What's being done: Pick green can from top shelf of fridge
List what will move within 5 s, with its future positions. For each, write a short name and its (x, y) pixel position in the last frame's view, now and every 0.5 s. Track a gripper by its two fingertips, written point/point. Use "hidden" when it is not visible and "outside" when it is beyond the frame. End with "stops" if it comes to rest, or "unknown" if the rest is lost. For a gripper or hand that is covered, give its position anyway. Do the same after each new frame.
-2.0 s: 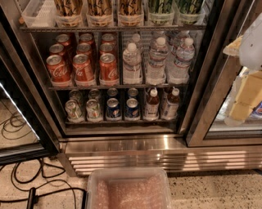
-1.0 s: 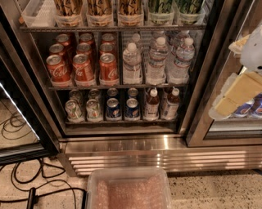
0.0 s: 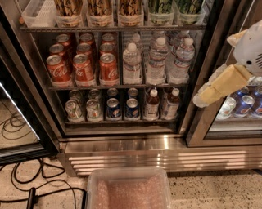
robot gripper with yellow fingers: (196, 103)/(228, 40) (184, 98)/(220, 33) (172, 80)/(216, 19) (170, 66)/(224, 15) (171, 60)/(230, 20) (169, 54)/(227, 19) (167, 48)/(224, 18) (167, 40)/(223, 15) (167, 31)/(221, 12) (167, 29)/(221, 12) (165, 22)/(220, 9)

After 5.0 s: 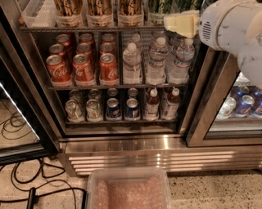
robot gripper with yellow fingers: (165, 22)/(220, 9) (163, 24)/(220, 9) (166, 19)/(216, 8) (172, 12)/(211, 5) (170, 9)/(217, 2) (176, 5)/(213, 1) (178, 2)/(209, 0) (179, 0)/(209, 0) (180, 0)/(210, 0) (177, 1)/(207, 0) (176, 1)/(205, 0)

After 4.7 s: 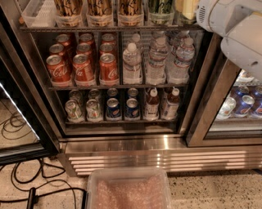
green can: (190, 7) (190, 7) (190, 7) (190, 7) (190, 7) (190, 7) (190, 6) (190, 5) (190, 2) (191, 1) (192, 0)

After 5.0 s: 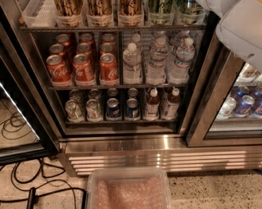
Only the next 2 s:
green can: (192, 0) (191, 2) (186, 14) (174, 35) (153, 62)
robot gripper with yellow fingers: outside (179, 0)/(204, 0) (172, 12)/(200, 7) (158, 33)/(189, 24) (137, 62)/(167, 51)

